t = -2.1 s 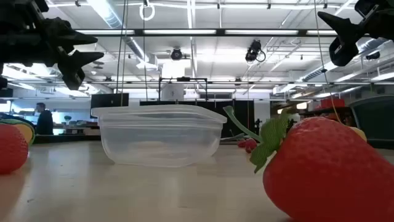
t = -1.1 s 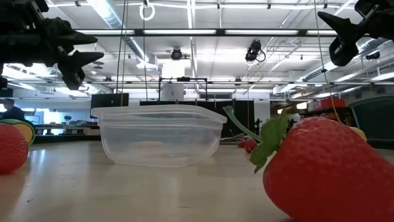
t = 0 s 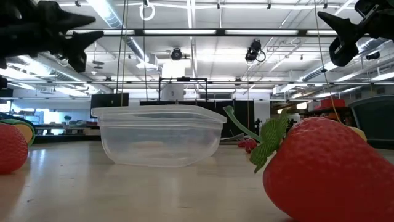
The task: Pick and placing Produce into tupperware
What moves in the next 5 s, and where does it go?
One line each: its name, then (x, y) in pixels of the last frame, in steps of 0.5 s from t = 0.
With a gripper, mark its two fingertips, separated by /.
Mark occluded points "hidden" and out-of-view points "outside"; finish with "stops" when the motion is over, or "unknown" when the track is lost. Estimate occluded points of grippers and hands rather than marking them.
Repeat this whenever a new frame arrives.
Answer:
robot's left gripper: (104, 34)/(97, 21) (97, 5)/outside (103, 15)/(97, 0) outside (103, 2)/outside (70, 45)/(50, 33) (21, 102)/outside (36, 126)/outside (33, 127)/outside (30, 133)/outside (14, 151)/outside
robot's right gripper: outside/(319, 12) outside/(319, 12) outside/(319, 4) outside outside/(273, 12) (237, 20)/(248, 33) stops

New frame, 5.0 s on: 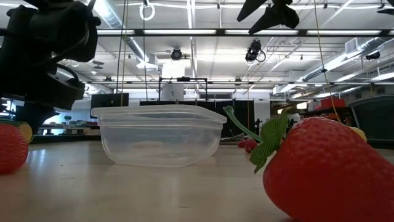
green toy cucumber: (7, 134) (28, 120) (139, 83) (184, 95) (175, 106) (167, 129) (170, 137) stops
clear plastic container: (159, 135) (159, 135) (159, 135) (159, 135) (156, 135) (151, 135) stops
robot's left gripper: (14, 151)/outside (39, 133)/(10, 131) (175, 74)/(170, 64) (206, 109)/(205, 100) (189, 117)/(178, 114) (188, 129)/(175, 129) (208, 74)/(196, 71) (210, 47)/(217, 46) (203, 42)/(213, 39) (199, 44)/(209, 42) (198, 46)/(207, 44)
robot's right gripper: (237, 21)/(248, 33) (237, 21)/(248, 33) (237, 21)/(249, 33) (238, 24)/(249, 35) (239, 26)/(250, 37) (239, 27)/(250, 37) (272, 29)/(273, 40) (293, 66)/(305, 72) (315, 90)/(332, 89) (338, 108)/(356, 103) (349, 120)/(369, 114)

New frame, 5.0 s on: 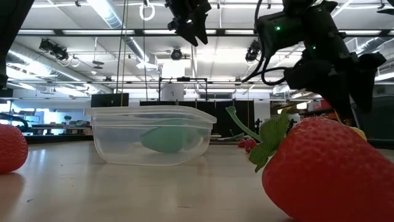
yellow toy lemon with leaves: (347, 141) (347, 141) (347, 141) (346, 141) (345, 141) (345, 141) hidden (229, 59) (181, 33) (167, 72) (164, 106)
robot's left gripper: (198, 46)/(207, 44) (197, 46)/(206, 44) (197, 46)/(206, 44) (197, 46)/(206, 44) (197, 47)/(206, 44) (197, 46)/(206, 44) (195, 41)/(204, 39) (173, 3)/outside outside outside (147, 1)/outside
robot's right gripper: (349, 120)/(369, 114) (335, 127)/(354, 122) (342, 138)/(364, 131) (340, 149)/(363, 142) (340, 156)/(363, 151) (335, 157)/(355, 154) (306, 139)/(321, 140) (202, 43)/(209, 58) (155, 12)/(159, 36) (155, 64)/(158, 85) (159, 118)/(158, 129)

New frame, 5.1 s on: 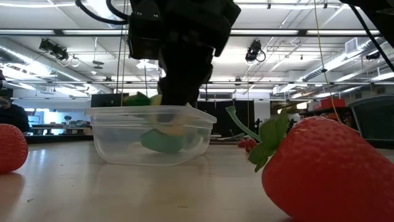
green toy cucumber: (170, 137) (171, 137) (173, 137) (174, 136) (174, 136) (174, 136) (174, 136) (174, 136) (174, 136) (176, 136) (180, 135)
yellow toy lemon with leaves: (164, 113) (159, 129) (155, 139) (154, 139) (154, 139) (154, 139) (154, 139) (154, 139) (154, 139) (156, 139) (163, 139)
red toy strawberry: (4, 149) (4, 149) (4, 149) (4, 149) (4, 149) (4, 149) (4, 149) (4, 149) (5, 149) (36, 134) (102, 101)
robot's left gripper: (147, 1)/outside (147, 0)/outside (142, 5)/outside (118, 7)/outside (72, 71)/(57, 57) (31, 96)/outside outside outside outside (1, 146)/outside (94, 68)/(94, 68)
robot's right gripper: (160, 122)/(159, 131) (155, 118)/(153, 128) (148, 73)/(150, 93) outside outside outside outside stops

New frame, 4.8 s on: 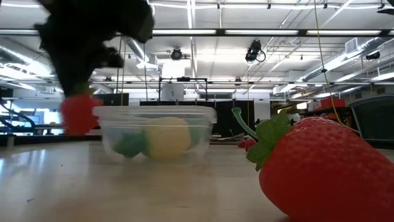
yellow toy lemon with leaves: (160, 139) (167, 139) (170, 139) stops
red toy strawberry: (80, 112) (135, 84) (150, 108) (148, 144) stops
clear plastic container: (156, 135) (162, 135) stops
robot's left gripper: (69, 100)/(69, 100) (126, 53)/(126, 53) (126, 97)/(126, 97) (131, 103)/(126, 99) (140, 63)/(137, 55) outside outside outside outside outside outside
robot's right gripper: outside outside outside outside outside outside outside outside/(174, 4) (207, 39)/(238, 98) (218, 79)/(244, 118) (215, 123)/(242, 150)

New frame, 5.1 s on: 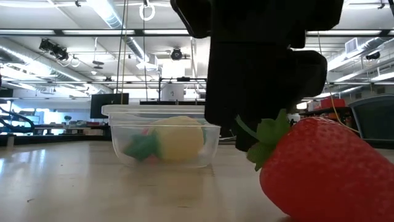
red toy strawberry: (326, 169) (326, 169) (214, 9) hidden (193, 92) (197, 123) (194, 141) stops
robot's left gripper: outside outside outside outside outside outside outside outside (155, 37)/(162, 32) (162, 70)/(169, 68) (165, 75)/(172, 73)
robot's right gripper: (215, 125)/(242, 152) (229, 141)/(240, 152) outside (156, 3)/(156, 3) (171, 86)/(171, 86) (171, 96)/(176, 99) (169, 23)/(181, 40) (242, 36)/(249, 41) (264, 66)/(267, 71) (280, 120)/(282, 120) (270, 123)/(275, 124)

